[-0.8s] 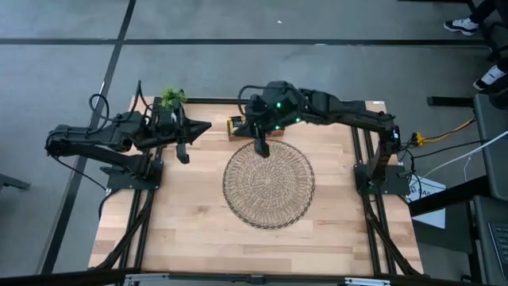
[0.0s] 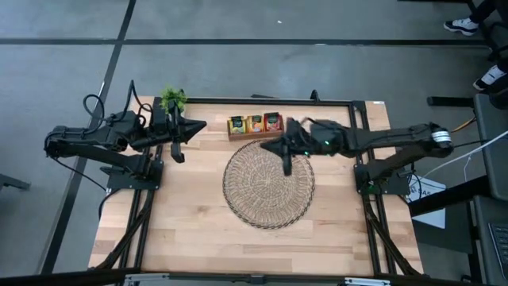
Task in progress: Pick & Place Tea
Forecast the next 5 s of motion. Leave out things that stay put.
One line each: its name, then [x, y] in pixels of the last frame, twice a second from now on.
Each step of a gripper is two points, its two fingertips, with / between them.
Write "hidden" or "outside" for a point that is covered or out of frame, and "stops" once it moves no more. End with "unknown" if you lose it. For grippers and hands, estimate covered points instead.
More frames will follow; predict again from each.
robot's left gripper: [207, 123]/[207, 124] [209, 126]/[209, 126] [213, 130]/[213, 130] [217, 138]/[217, 139] [212, 140]/[212, 141] [205, 141]/[205, 141] [202, 140]/[202, 140] [203, 144]/[203, 144] [204, 146]/[204, 147] [202, 154]/[202, 155] [198, 156]/[198, 157]
robot's right gripper: [259, 145]/[259, 145] [276, 152]/[276, 151] [295, 152]/[295, 151] [304, 157]/[304, 156] [310, 158]/[310, 156] [313, 159]/[313, 157] [318, 163]/[318, 162] [320, 167]/[320, 166] [321, 169]/[320, 168] stops

